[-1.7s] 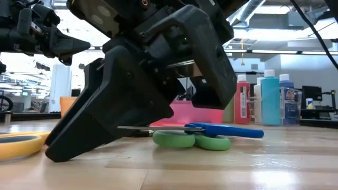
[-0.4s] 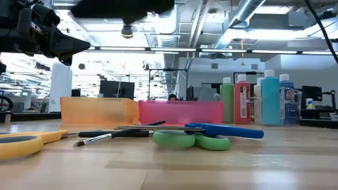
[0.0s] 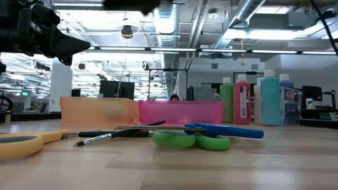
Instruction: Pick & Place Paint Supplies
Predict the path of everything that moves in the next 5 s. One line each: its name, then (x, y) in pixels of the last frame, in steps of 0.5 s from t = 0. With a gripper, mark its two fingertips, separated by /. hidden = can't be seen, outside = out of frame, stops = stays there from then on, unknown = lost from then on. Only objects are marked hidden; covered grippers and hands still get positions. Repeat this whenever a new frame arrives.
thin black paintbrush: (120, 134) (120, 134) (133, 132) (137, 99) (133, 67) hidden hidden (172, 18) (175, 53) (178, 87) (184, 101)
robot's right gripper: (107, 2)/(106, 2) (81, 144)/(78, 136) (88, 154)/(86, 149) (89, 149)/(89, 149) outside outside outside outside (170, 29)/(170, 29) (165, 74)/(165, 74) (174, 96)/(174, 96)

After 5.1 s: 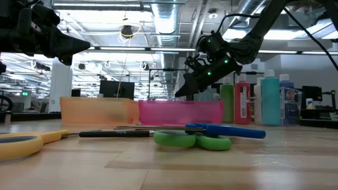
robot's right gripper: (174, 96)/(174, 96) (178, 100)/(178, 100) (177, 100)/(178, 100) (164, 85)/(166, 86) (191, 101)/(185, 101) (214, 120)/(206, 118) (218, 142)/(209, 137) (218, 146)/(217, 146) (215, 122)/(214, 122) outside outside

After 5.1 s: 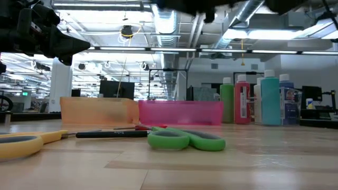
blue scissors: hidden hidden (118, 87) (122, 85) (126, 83) (130, 81) (132, 82) (134, 84) (135, 86) (136, 90) (136, 91)
robot's right gripper: outside/(158, 1) (146, 50)/(146, 50) (132, 83)/(133, 83) (139, 94)/(140, 93) (148, 81)/(148, 80) (149, 65)/(149, 65) (144, 68)/(145, 67) (148, 68)/(148, 67) (147, 70)/(147, 70) (148, 74)/(148, 72) (146, 75)/(146, 73)

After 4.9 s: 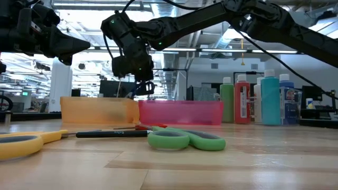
blue scissors: (136, 90) (135, 95) (133, 97) (132, 100) (132, 100) (132, 100) (129, 103) (118, 115) stops
robot's right gripper: (147, 75)/(147, 72) (140, 78)/(140, 74) (134, 81)/(133, 71) (125, 79)/(125, 64) (127, 55)/(137, 52) (141, 81)/(152, 84) (142, 85)/(153, 89) (134, 93)/(145, 98) (146, 75)/(153, 80) (160, 57)/(162, 61) (220, 71)/(216, 68)

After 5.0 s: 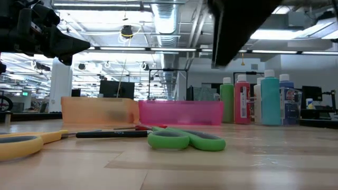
robot's left gripper: (90, 46)/(89, 46) (90, 47)/(90, 47) (90, 40)/(90, 40) (90, 36)/(90, 36) (90, 33)/(90, 33) (92, 36)/(92, 36) (93, 34)/(93, 34) (95, 14)/(95, 14) (114, 32)/(114, 32) (131, 71)/(133, 66) (118, 86)/(117, 81)
robot's right gripper: (220, 71)/(216, 68) outside outside (265, 6)/(264, 6) (269, 27)/(269, 27) (267, 44)/(267, 44) (263, 52)/(263, 52) stops

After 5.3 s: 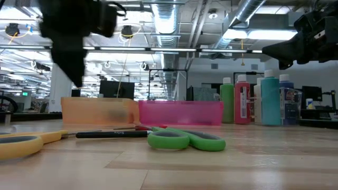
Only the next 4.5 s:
yellow scissors: (31, 141) (31, 141) (31, 141) (29, 141) (31, 102) (36, 53) (38, 24) hidden (109, 10) (112, 50)
thick black paintbrush: (120, 134) (120, 134) (120, 134) (120, 134) (125, 135) (131, 137) (135, 138) stops
robot's left gripper: (86, 88)/(88, 80) (11, 90)/outside outside outside outside outside outside outside (115, 6)/(116, 5) (101, 59)/(102, 58)

